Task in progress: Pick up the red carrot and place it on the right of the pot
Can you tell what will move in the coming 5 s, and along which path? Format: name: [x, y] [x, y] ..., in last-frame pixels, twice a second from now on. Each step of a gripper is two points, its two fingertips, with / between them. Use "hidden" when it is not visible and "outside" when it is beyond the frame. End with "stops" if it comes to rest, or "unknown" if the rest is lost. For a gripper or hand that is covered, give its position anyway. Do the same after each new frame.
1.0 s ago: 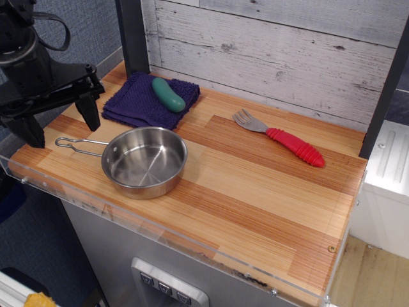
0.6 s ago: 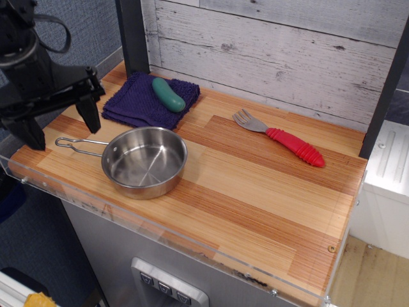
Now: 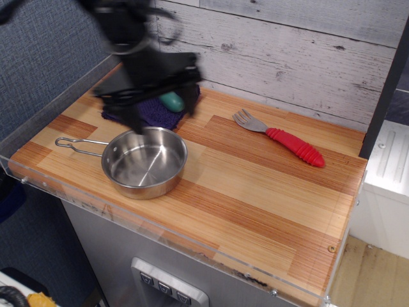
fork with red carrot-shaped handle: [281, 138] [281, 138] [281, 138] [283, 137] [293, 131] [287, 133] [279, 117] [282, 152] [270, 194] [248, 212] [233, 224]
black robot gripper: [139, 132]/[191, 114] [220, 141]/[266, 121] [269, 151]/[308, 130] [294, 158]/[324, 138] [301, 153]/[319, 141] [295, 155]/[314, 143] [287, 141]/[308, 128] [285, 181]/[313, 170] [270, 226]/[302, 216] [248, 243]/[278, 232] [232, 253]/[261, 242]

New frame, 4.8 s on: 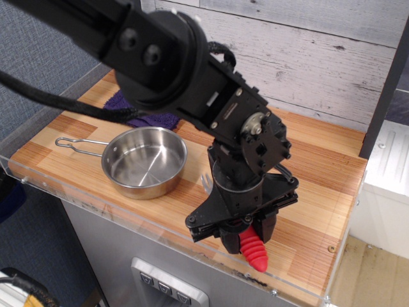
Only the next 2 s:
black robot gripper: [235, 253]/[265, 242] [230, 253]/[260, 243] [231, 254]/[267, 240] [225, 244]/[276, 228] [230, 198]/[291, 181]

